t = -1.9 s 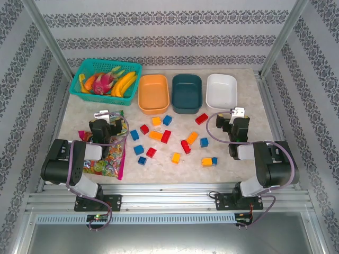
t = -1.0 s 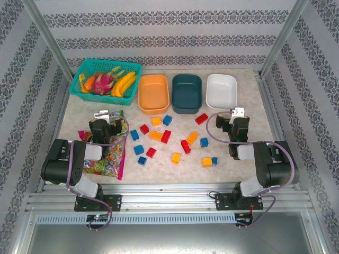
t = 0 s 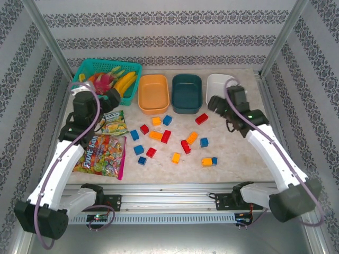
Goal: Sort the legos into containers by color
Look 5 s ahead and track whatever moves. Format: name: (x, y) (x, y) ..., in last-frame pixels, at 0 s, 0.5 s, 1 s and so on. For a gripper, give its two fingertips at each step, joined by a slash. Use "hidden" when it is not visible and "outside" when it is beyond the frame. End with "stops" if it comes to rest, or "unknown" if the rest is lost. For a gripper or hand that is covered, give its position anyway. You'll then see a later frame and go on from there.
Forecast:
blue square lego brick: (204, 142) (204, 142) (205, 142) (209, 128) (220, 95) (220, 100) stops
red square lego brick: (145, 129) (145, 129) (145, 129) (145, 129) (145, 129) (145, 129) (145, 129) (145, 129) (145, 129) (145, 129) (145, 119)
robot's left gripper: (97, 101)/(115, 92) (141, 133)/(157, 130) (143, 133)/(159, 130) (147, 127)/(163, 123) (162, 102)/(178, 96) (168, 99)/(183, 93) (158, 105)/(174, 100) (139, 126)/(153, 119) (141, 131)/(151, 124) (142, 131)/(149, 126) (142, 125)/(146, 122)
robot's right gripper: (215, 102)/(231, 110) (197, 139)/(212, 139) (201, 144)/(210, 143) (207, 127)/(213, 127) (218, 95)/(223, 97) (218, 99)/(226, 102) (211, 76)/(222, 79) (180, 119)/(191, 119) (169, 134)/(181, 131) (168, 134)/(183, 130) (167, 127)/(182, 125)

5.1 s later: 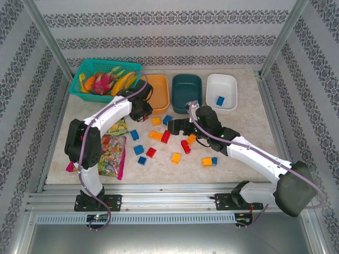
red square lego brick: (145, 116) (150, 101) (155, 97) stops
long orange lego brick: (192, 138) (192, 138) (192, 138) (192, 138) (192, 138) (192, 137) (192, 137) (192, 137) (189, 96) (188, 97) (185, 98)
robot's left gripper: (142, 118)/(147, 115) (151, 92)/(155, 89) (150, 99)/(157, 95) (150, 97)/(160, 91) (147, 87)/(160, 80) (134, 126)/(149, 121) (133, 134)/(148, 129) (134, 133)/(148, 128) (144, 111)/(158, 103) (152, 103)/(166, 95) (152, 102)/(166, 94)
robot's right gripper: (169, 123)/(184, 121) (174, 98)/(189, 101) (175, 88)/(188, 95) (187, 100)/(202, 106) (196, 115)/(209, 121) (191, 129)/(202, 135) (190, 134)/(198, 139) (192, 134)/(196, 137) (188, 92)/(193, 94) (187, 95)/(191, 97) (183, 89)/(192, 94)

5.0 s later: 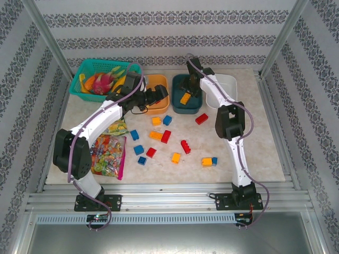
red square lego brick: (151, 152) (151, 152) (151, 152) (151, 152) (151, 152) (150, 153) hidden (152, 102) (152, 104) (151, 107) hidden
robot's left gripper: (152, 102)/(166, 94) (150, 101)/(164, 94) (148, 121)/(162, 118) (148, 148)/(159, 150) (146, 149)/(157, 153) (147, 152)/(155, 155) (151, 146)/(156, 148) (149, 103)/(155, 102) (149, 102)/(154, 102) (147, 108)/(155, 107) (149, 98)/(160, 96)
robot's right gripper: (183, 89)/(192, 94) (187, 69)/(198, 74) (180, 113)/(196, 115) (181, 141)/(196, 141) (182, 141)/(196, 141) (183, 141)/(196, 142) (184, 133)/(197, 134) (182, 106)/(195, 109) (181, 94)/(194, 100) (184, 100)/(198, 107) (202, 118)/(217, 127)

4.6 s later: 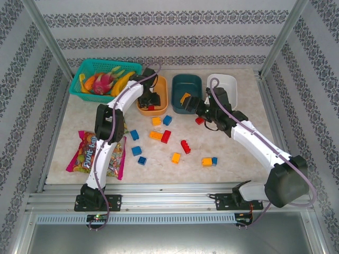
small blue lego brick: (214, 161) (214, 161) (214, 161) (214, 161) (214, 146) (214, 114) (213, 109) (213, 104) hidden hidden (212, 105)
robot's left gripper: (147, 107)/(156, 106) (151, 95)/(163, 92) (158, 130)/(169, 129) (159, 128)/(170, 127) (161, 129)/(172, 128) (172, 109)/(183, 106) (177, 95)/(187, 91) (177, 91)/(187, 87) (175, 92)/(185, 87) (164, 98)/(175, 94) (158, 125)/(169, 123)
robot's right gripper: (185, 103)/(199, 111) (207, 126)/(222, 136) (209, 151)/(219, 159) (211, 159)/(218, 164) (213, 156)/(216, 159) (213, 105)/(217, 107) (214, 101)/(218, 103) (212, 101)/(217, 105) (212, 84)/(221, 90) (195, 95)/(207, 98) (187, 136)/(199, 136)

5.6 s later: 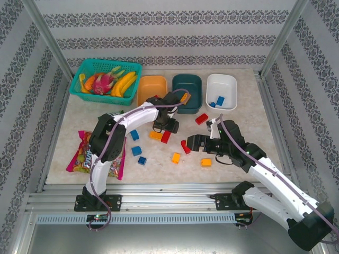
long red lego brick: (166, 137) (166, 137) (164, 118) (157, 102) (150, 102) (149, 104) (146, 105) stops
robot's left gripper: (164, 128)/(174, 131) (165, 133)/(172, 135) (166, 128)/(171, 130) (151, 90)/(156, 90) (147, 101)/(151, 101) (145, 102)/(153, 102) (141, 93)/(152, 91) (110, 129)/(124, 122) (100, 147)/(114, 138) (102, 149)/(115, 140) (117, 137)/(128, 129)
robot's right gripper: (187, 142)/(200, 144) (186, 142)/(200, 144) (185, 137)/(198, 140) (179, 125)/(192, 128) (175, 118)/(187, 121) (175, 113)/(187, 116) (160, 127)/(173, 124) (132, 137)/(146, 131) (131, 139)/(143, 134) (133, 136)/(138, 134) (150, 114)/(155, 112)

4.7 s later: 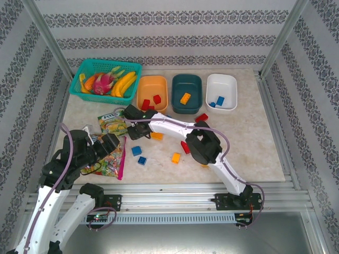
robot's left gripper: (105, 148)/(118, 140) (130, 129)/(142, 122) (163, 114)/(175, 110) (173, 107)/(185, 104) (173, 104)/(185, 101) (156, 112)/(171, 110) (149, 126)/(164, 125) (149, 122)/(162, 120) (151, 121)/(159, 120) (147, 124)/(154, 123) (168, 97)/(175, 96)
robot's right gripper: (134, 135)/(139, 133) (183, 94)/(189, 95) (222, 97)/(228, 99) (223, 102)/(229, 104) (221, 98)/(231, 101) (198, 97)/(211, 99) (186, 135)/(199, 136) (186, 134)/(199, 136) (184, 133)/(198, 134) (184, 125)/(197, 127) (202, 104)/(214, 110)

